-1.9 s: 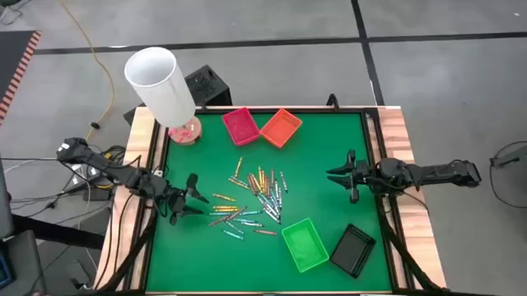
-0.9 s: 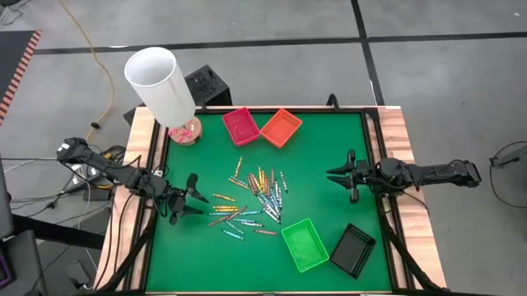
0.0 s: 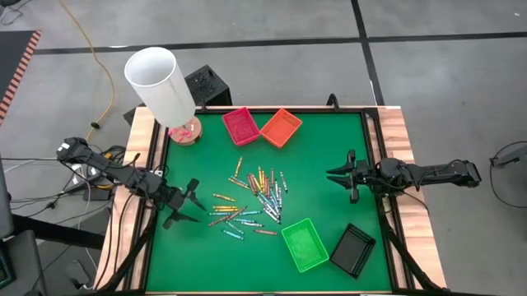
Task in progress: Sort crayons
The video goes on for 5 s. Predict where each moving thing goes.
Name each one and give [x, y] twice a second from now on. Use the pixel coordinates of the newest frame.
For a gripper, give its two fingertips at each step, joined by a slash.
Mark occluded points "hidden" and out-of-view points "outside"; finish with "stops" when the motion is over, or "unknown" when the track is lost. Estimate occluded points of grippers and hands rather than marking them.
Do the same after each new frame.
robot's left gripper: [206, 210]/[200, 220] [208, 198]/[204, 209] [210, 192]/[208, 204] [208, 179]/[206, 191] [205, 176]/[202, 187] [209, 171]/[209, 181] stops
robot's right gripper: [325, 179]/[324, 174] [325, 176]/[325, 173] [326, 168]/[326, 165] [323, 153]/[324, 149] [283, 159]/[286, 154] [291, 165]/[295, 162] [281, 182]/[289, 174] [280, 182]/[288, 174] [281, 185]/[288, 177] [284, 182]/[287, 179] [285, 180]/[285, 180]

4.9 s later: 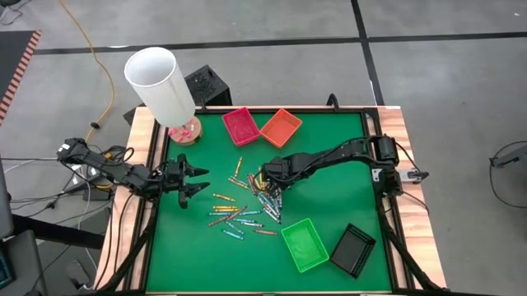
robot's right gripper: [285, 181]/[286, 180] [289, 178]/[289, 178] [320, 200]/[320, 200] [357, 239]/[357, 239] [353, 250]/[354, 250] [351, 250]/[352, 250] [354, 247]/[355, 247] [351, 247]/[357, 246] [340, 235]/[347, 232] [302, 203]/[308, 199] [284, 189]/[290, 186]

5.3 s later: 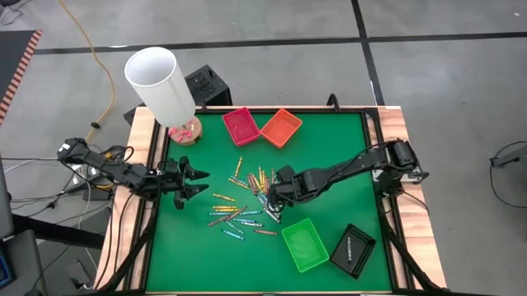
robot's right gripper: [280, 190]/[285, 187] [278, 192]/[283, 189] [276, 195]/[280, 193] [278, 197]/[283, 195] [281, 200]/[286, 197] [284, 205]/[289, 201] [284, 208]/[291, 202] [293, 210]/[298, 205] [295, 207]/[296, 207] [301, 201]/[301, 201] [332, 223]/[332, 223]

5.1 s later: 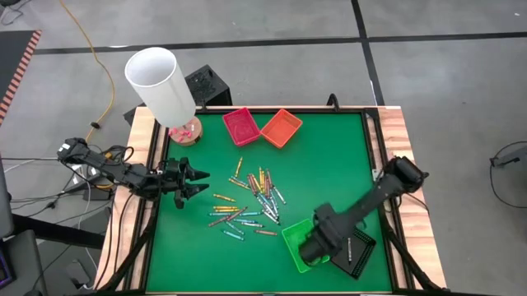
robot's right gripper: [339, 232]/[339, 232] [365, 264]/[365, 264] [353, 262]/[353, 262] [358, 256]/[358, 256] [354, 260]/[354, 260] [353, 258]/[357, 257] [352, 258]/[358, 257] [341, 251]/[347, 250] [293, 198]/[298, 195] [286, 189]/[289, 185] [279, 195]/[282, 191]

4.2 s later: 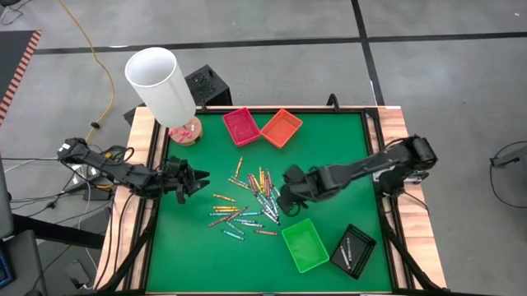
robot's right gripper: [286, 192]/[290, 188] [283, 190]/[287, 186] [279, 196]/[282, 192] [278, 194]/[281, 190] [277, 195]/[280, 191] [277, 196]/[280, 192] [282, 197]/[285, 194] [285, 197]/[285, 197] [288, 196]/[288, 196] [311, 203]/[311, 203] [339, 219]/[340, 219]

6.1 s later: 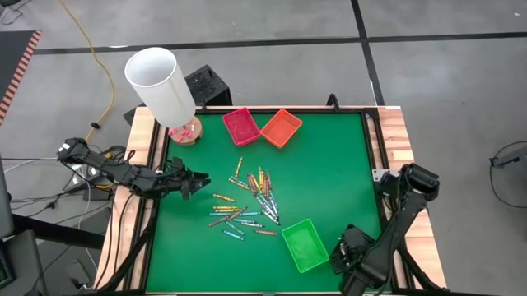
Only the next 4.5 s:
robot's right gripper: [357, 252]/[357, 252] [356, 248]/[356, 248] [354, 251]/[354, 251] [353, 249]/[356, 248] [352, 251]/[356, 250] [322, 246]/[326, 243] [283, 202]/[286, 199] [277, 191]/[280, 189] [271, 195]/[274, 192] [271, 194]/[274, 191]

